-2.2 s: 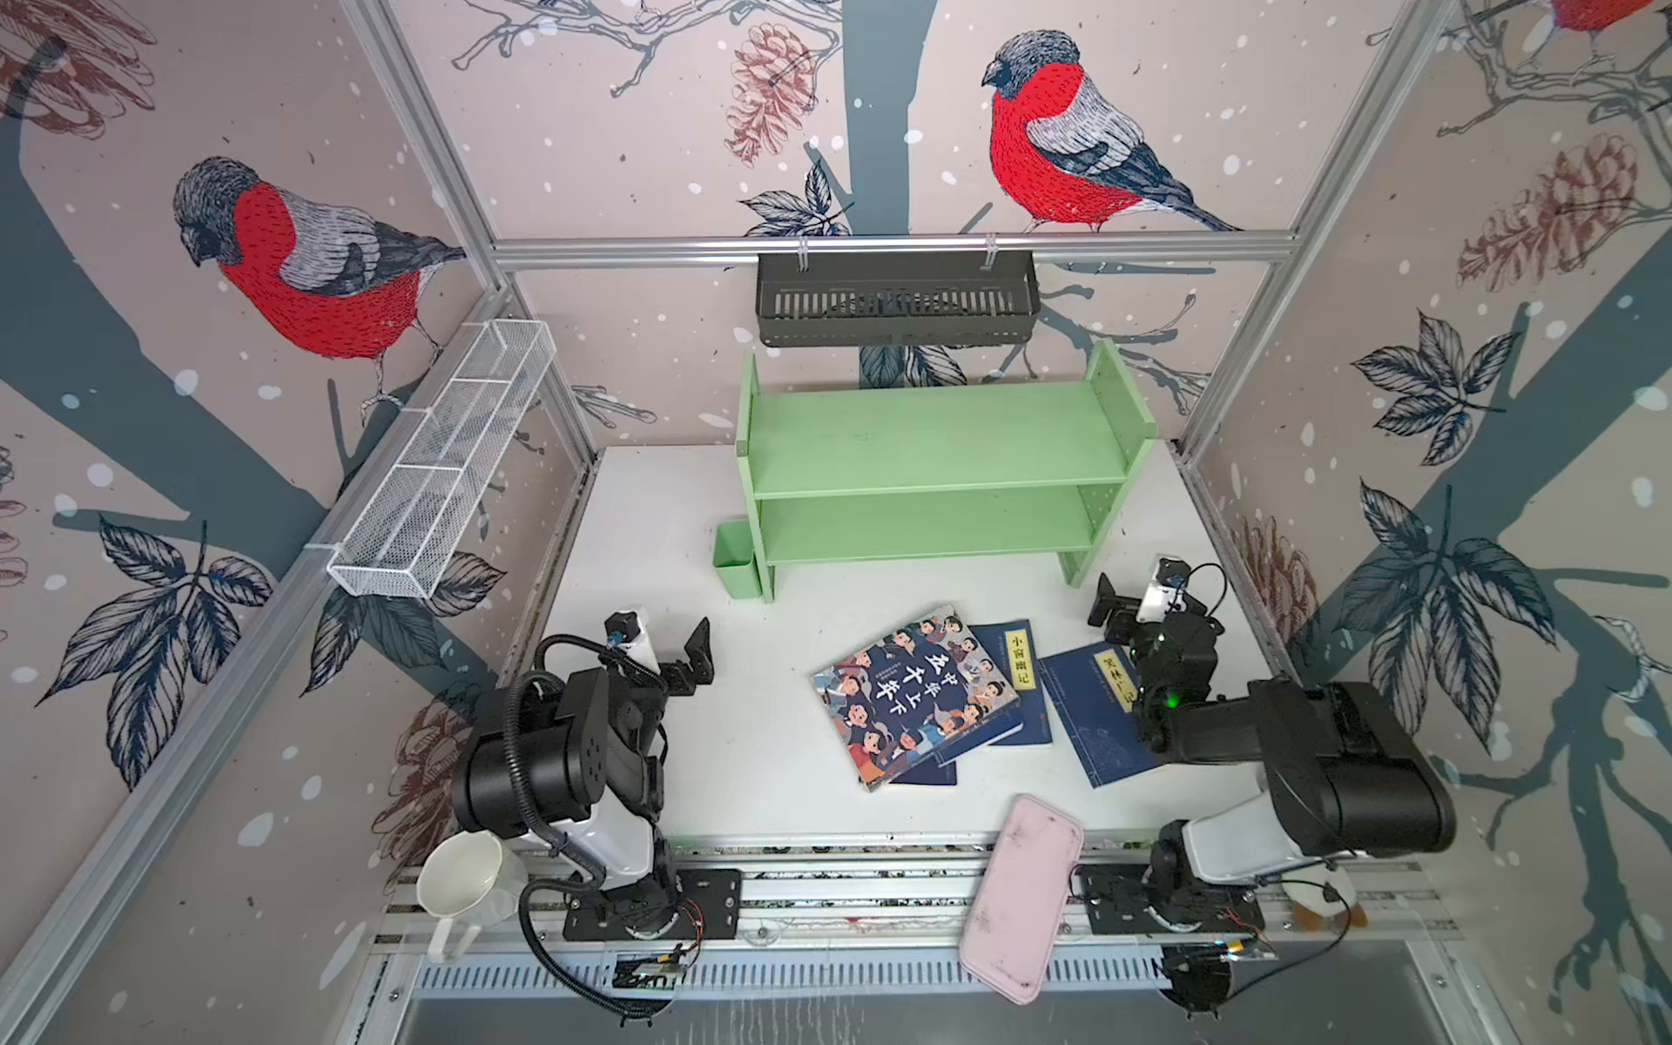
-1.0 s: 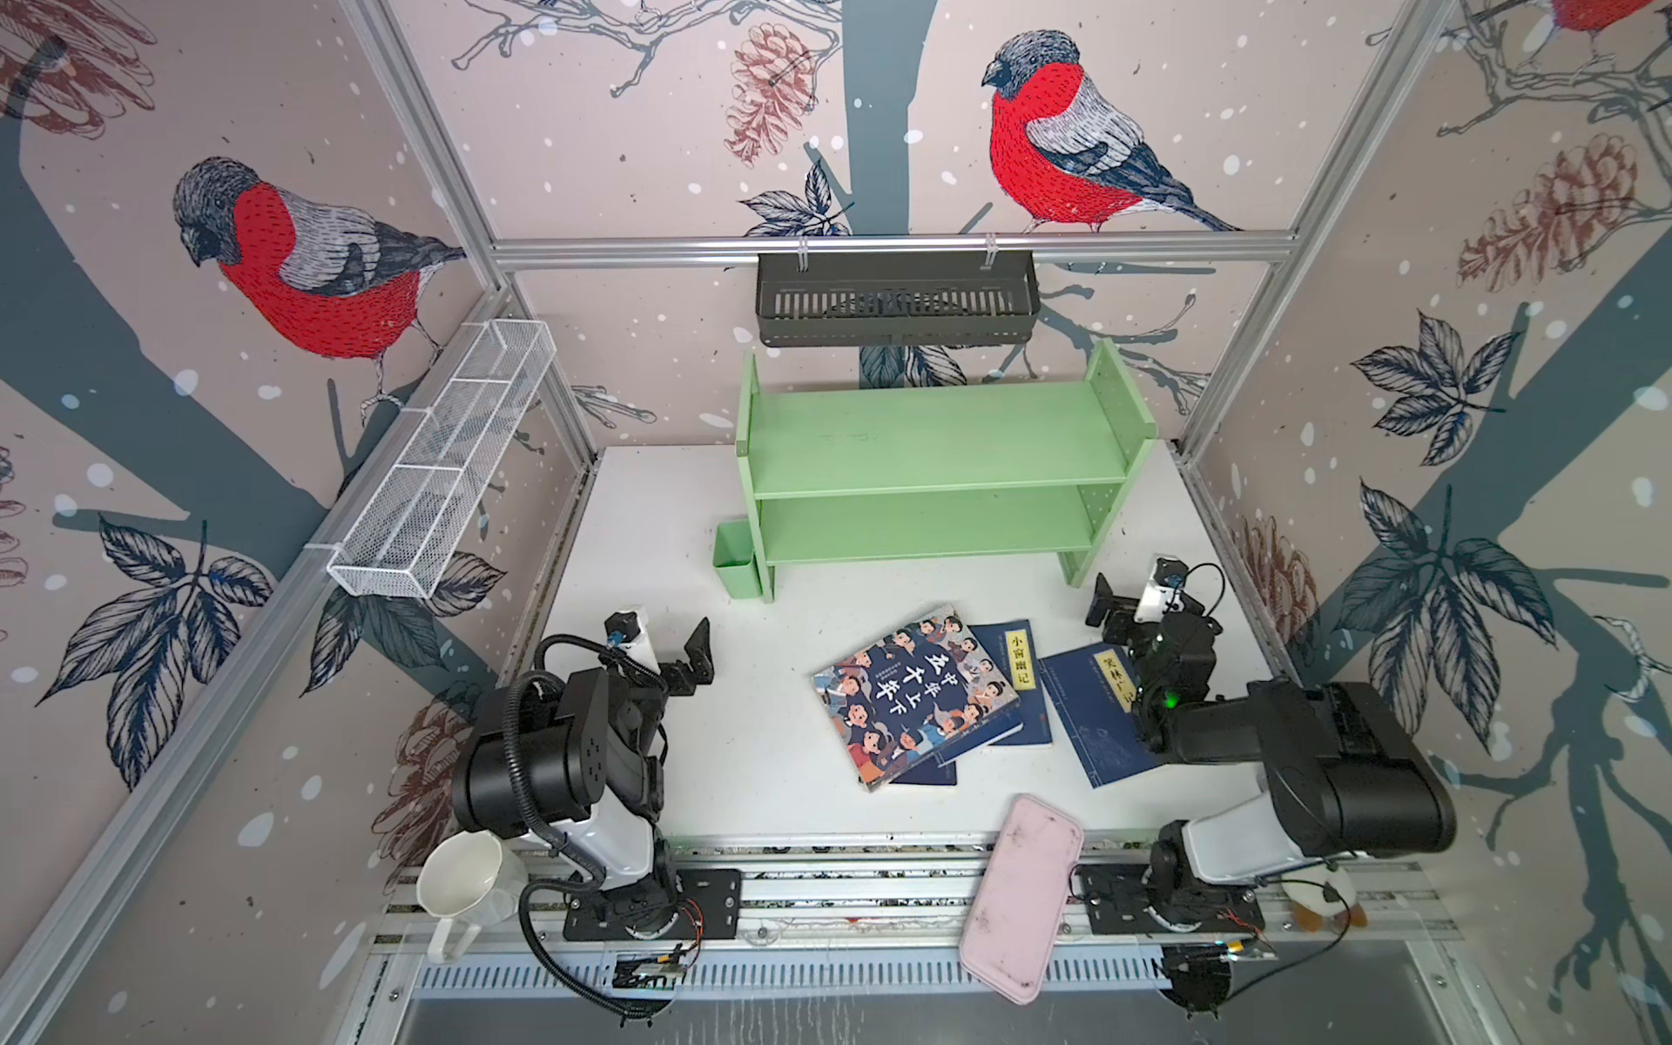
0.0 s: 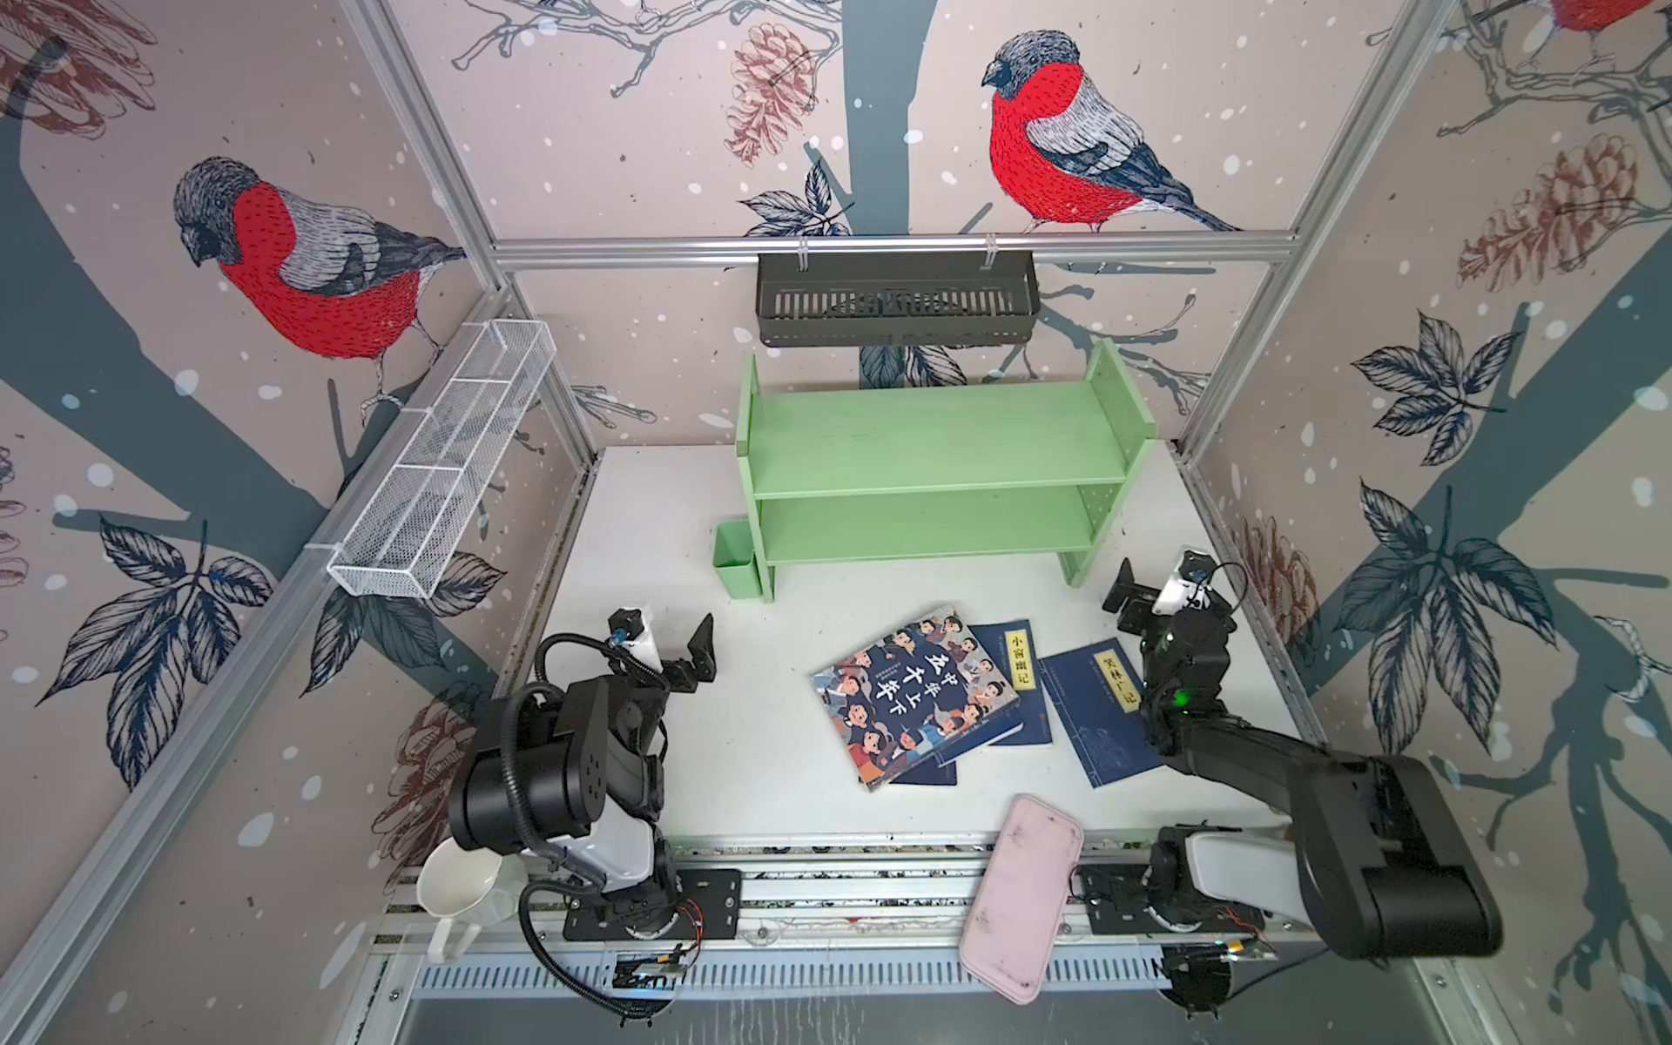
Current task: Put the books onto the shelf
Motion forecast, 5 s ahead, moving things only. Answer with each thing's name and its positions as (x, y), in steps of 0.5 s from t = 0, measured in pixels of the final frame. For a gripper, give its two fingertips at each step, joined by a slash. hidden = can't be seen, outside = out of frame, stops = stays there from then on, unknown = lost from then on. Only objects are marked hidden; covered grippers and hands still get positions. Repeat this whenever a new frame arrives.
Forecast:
robot's left gripper: (650, 614)/(710, 617) (654, 560)/(714, 574) (701, 580)/(750, 597) (739, 628)/(775, 633) (767, 641)/(804, 647) (782, 665)/(818, 667) (789, 686)/(823, 681) (801, 696)/(833, 692) (803, 697)/(834, 692) (801, 691)/(833, 687) (795, 647)/(831, 653)
robot's right gripper: (1126, 562)/(1196, 579) (1104, 569)/(1171, 583) (1037, 611)/(1089, 618) (974, 680)/(1012, 683) (979, 692)/(1018, 701) (1001, 681)/(1037, 697) (988, 682)/(1016, 689) (982, 685)/(1010, 689) (978, 684)/(1006, 686) (974, 682)/(1005, 679) (972, 716)/(998, 720)

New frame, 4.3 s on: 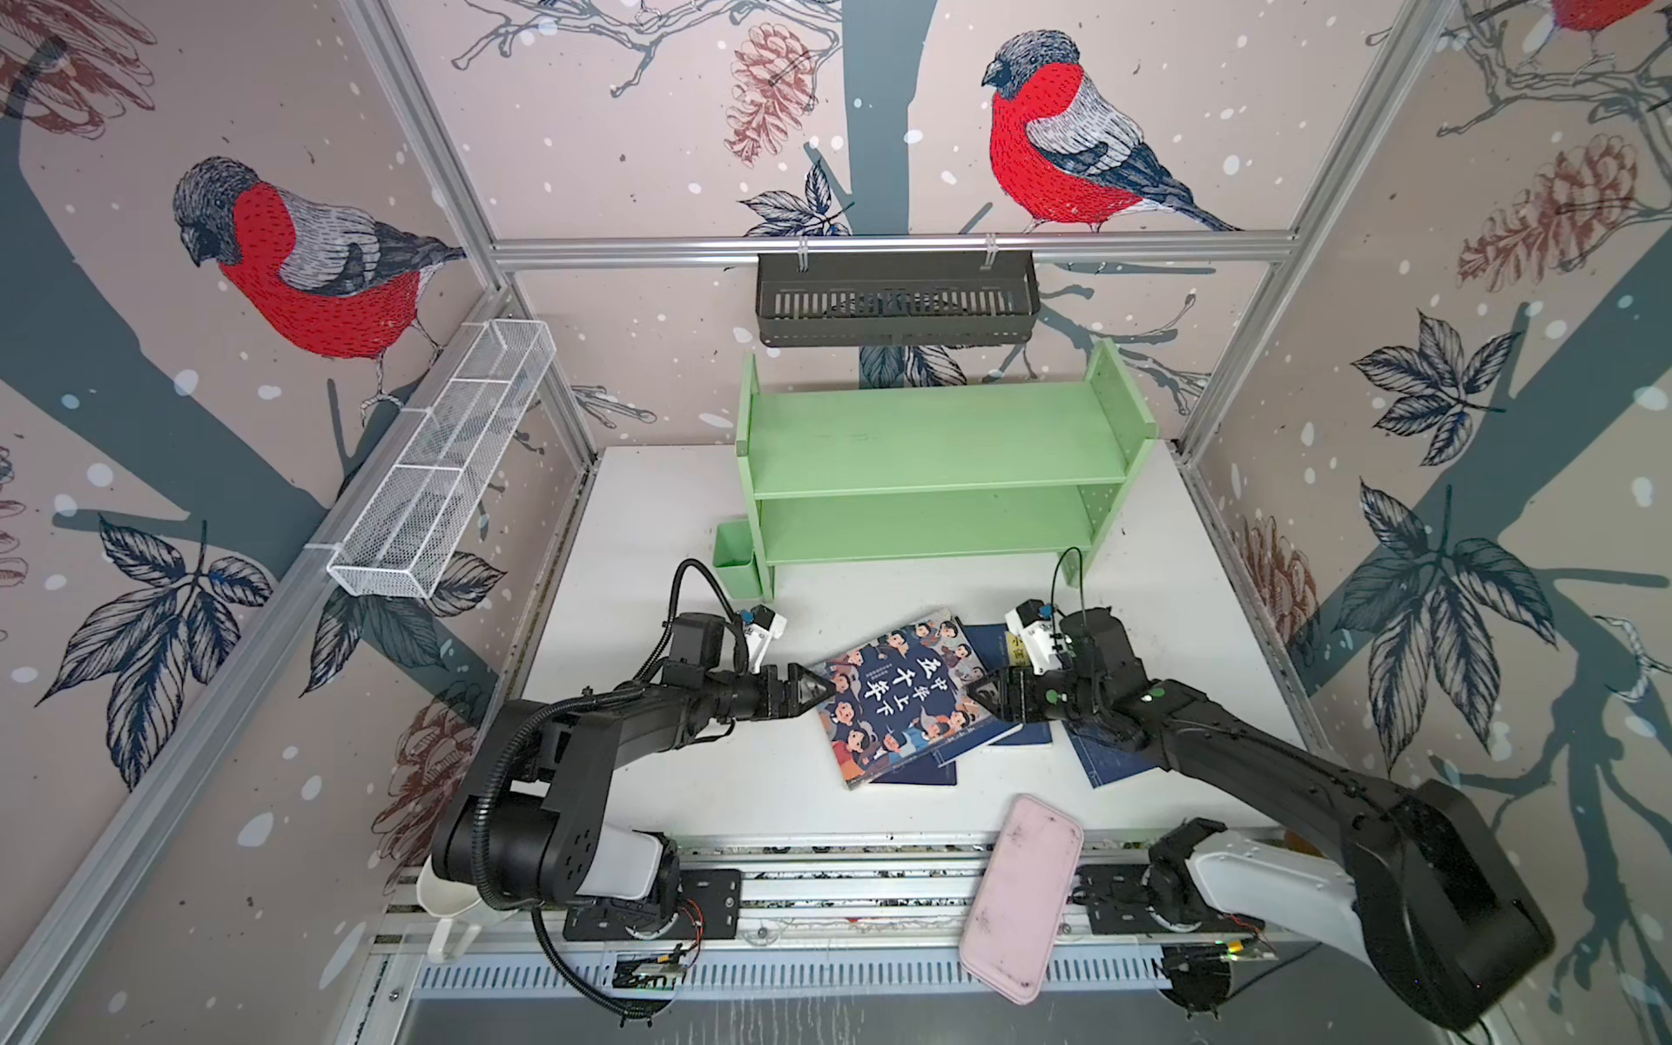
robot's left gripper: (803, 695)/(834, 690) (796, 671)/(831, 672) (803, 644)/(839, 650) (814, 636)/(851, 645) (827, 649)/(860, 656) (835, 664)/(864, 670) (837, 680)/(864, 687) (842, 697)/(866, 702) (845, 711)/(867, 717) (823, 659)/(846, 667) (839, 667)/(850, 674)
robot's right gripper: (969, 690)/(997, 689) (980, 687)/(1009, 688) (954, 740)/(980, 747) (931, 744)/(958, 751) (919, 747)/(947, 756) (906, 747)/(934, 757) (897, 748)/(926, 759) (908, 738)/(932, 748) (912, 728)/(923, 733) (940, 715)/(947, 718) (931, 721)/(935, 720)

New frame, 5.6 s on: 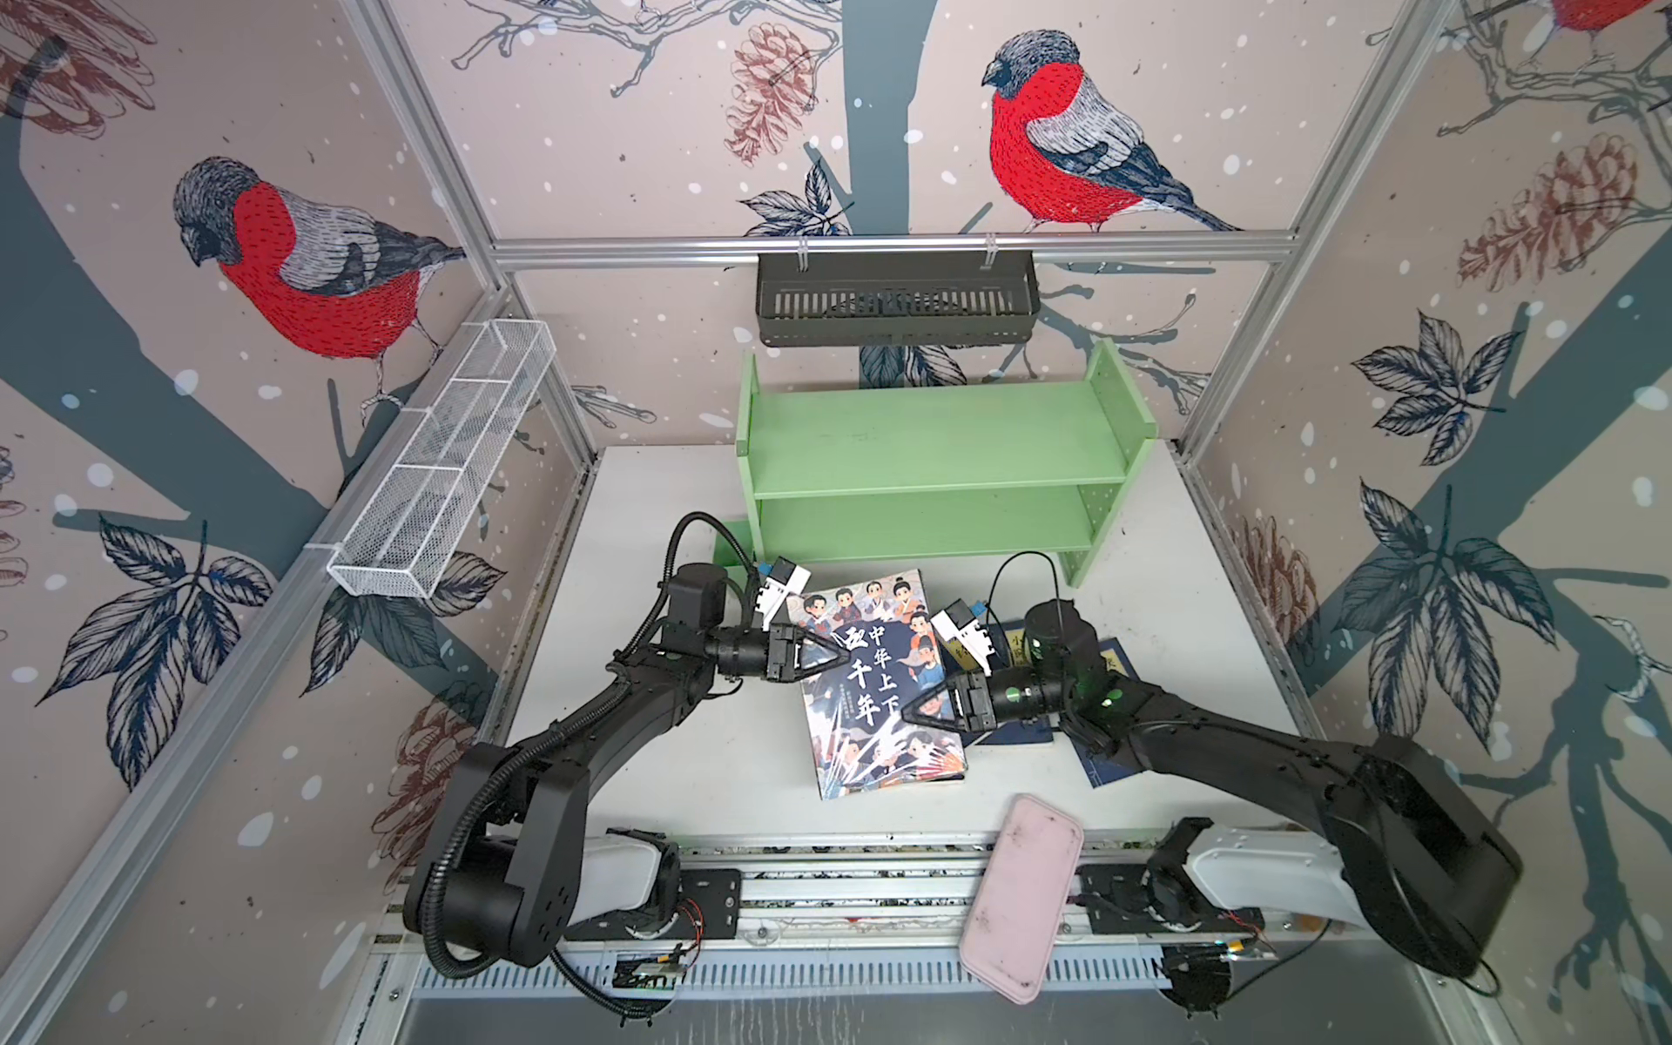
colorful illustrated book: (878, 679) (854, 648) (849, 619) (849, 619) (848, 622) (848, 623) (862, 636) (876, 655) (868, 672) (860, 658) (850, 634)
robot's left gripper: (847, 658)/(851, 657) (821, 628)/(823, 624) (817, 603)/(817, 598) (815, 605)/(816, 600) (812, 606)/(813, 602) (814, 614)/(815, 609) (805, 620)/(813, 616) (798, 626)/(810, 631) (816, 647)/(817, 648) (803, 631)/(805, 628) (796, 617)/(798, 613)
robot's right gripper: (902, 715)/(906, 713) (939, 685)/(948, 680) (942, 706)/(952, 707) (926, 691)/(933, 691) (896, 676)/(900, 677) (894, 671)/(895, 672) (915, 664)/(917, 664) (942, 690)/(943, 687) (932, 694)/(932, 691) (943, 682)/(944, 676) (925, 698)/(927, 696)

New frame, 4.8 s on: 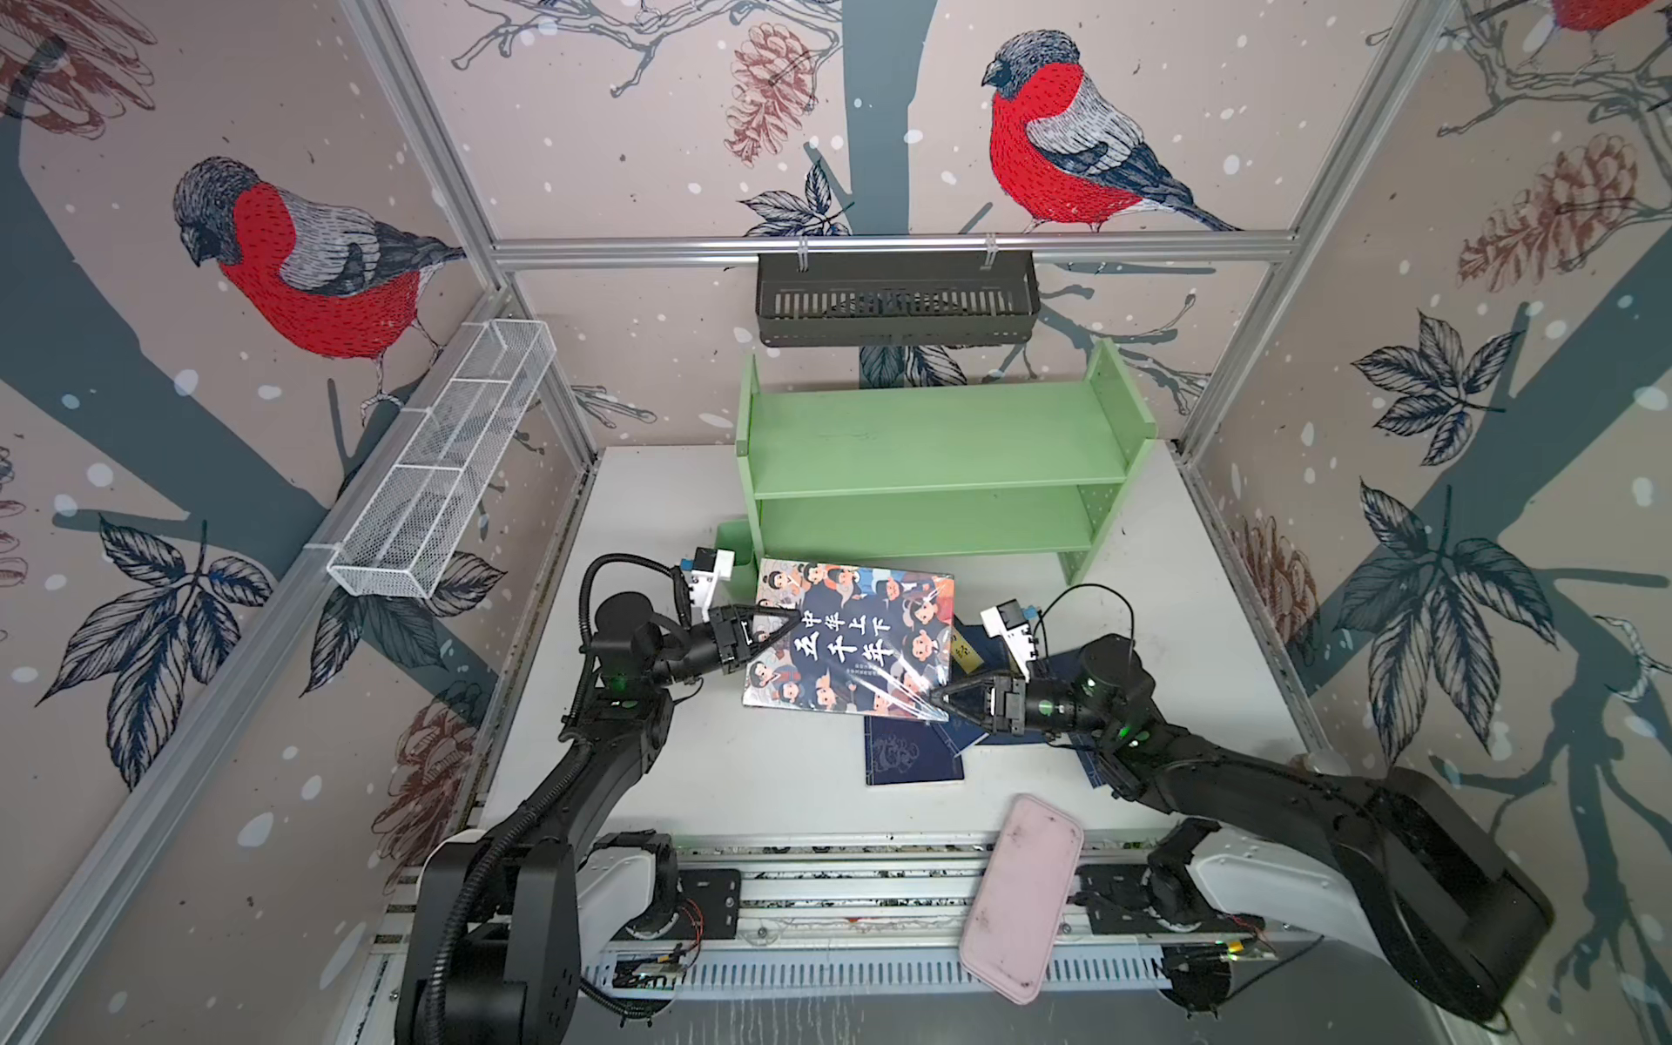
colorful illustrated book: (852, 635) (846, 632) (850, 625) (866, 591) (870, 558) (858, 538) stops
robot's left gripper: (797, 620)/(799, 616) (795, 621)/(797, 616) (791, 625)/(798, 614) (769, 609)/(783, 600) (753, 604)/(774, 599) stops
robot's right gripper: (931, 696)/(933, 692) (922, 690)/(923, 690) (927, 675)/(927, 677) (942, 630)/(942, 633) (935, 598)/(935, 603) (921, 571)/(921, 577) (916, 558)/(917, 565) (913, 554)/(915, 562) (916, 545)/(924, 561) (923, 557)/(934, 575) (922, 569)/(930, 583)

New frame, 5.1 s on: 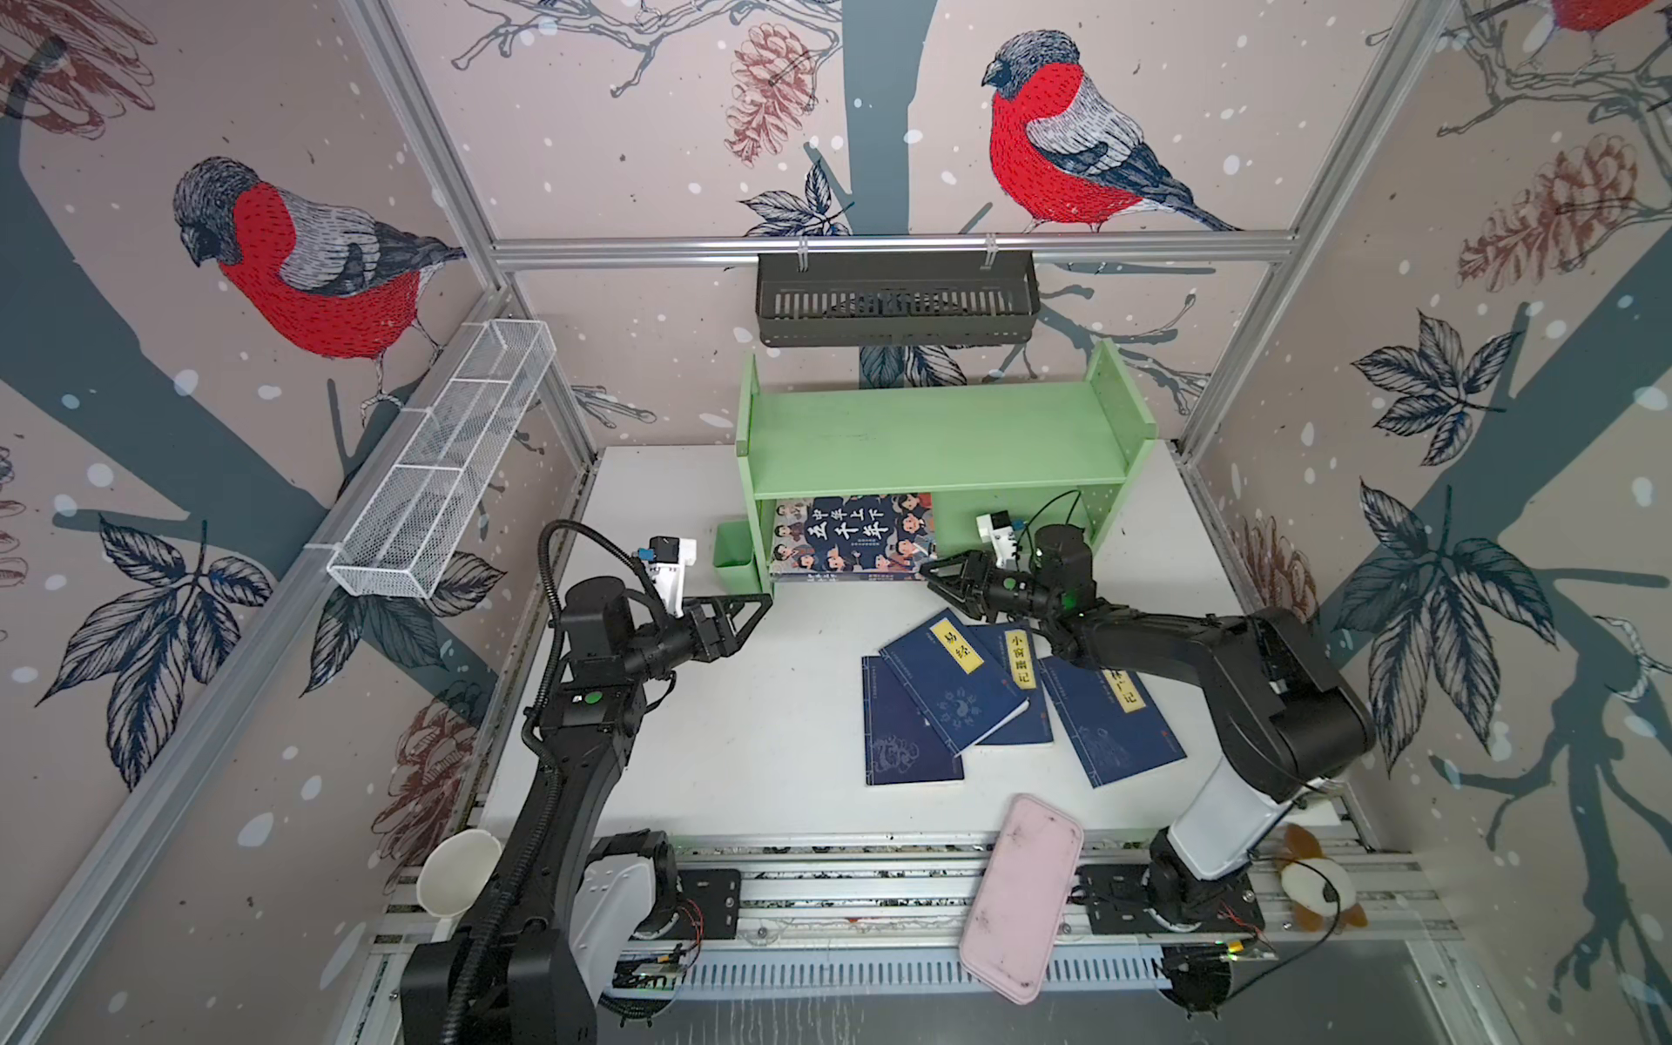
robot's left gripper: (743, 599)/(769, 599) (743, 599)/(769, 599) (743, 599)/(769, 599) (742, 598)/(768, 599) (720, 580)/(756, 584) (733, 594)/(771, 608) (742, 577)/(776, 590) (754, 573)/(783, 587) (752, 564)/(779, 576) stops
robot's right gripper: (921, 569)/(929, 582) (920, 563)/(924, 571) (923, 557)/(926, 565) (921, 549)/(923, 558) (917, 545)/(925, 563) (929, 565)/(941, 579) (943, 560)/(952, 569) (944, 548)/(950, 555) (935, 536)/(941, 544) (928, 532)/(933, 540) (922, 523)/(927, 531)

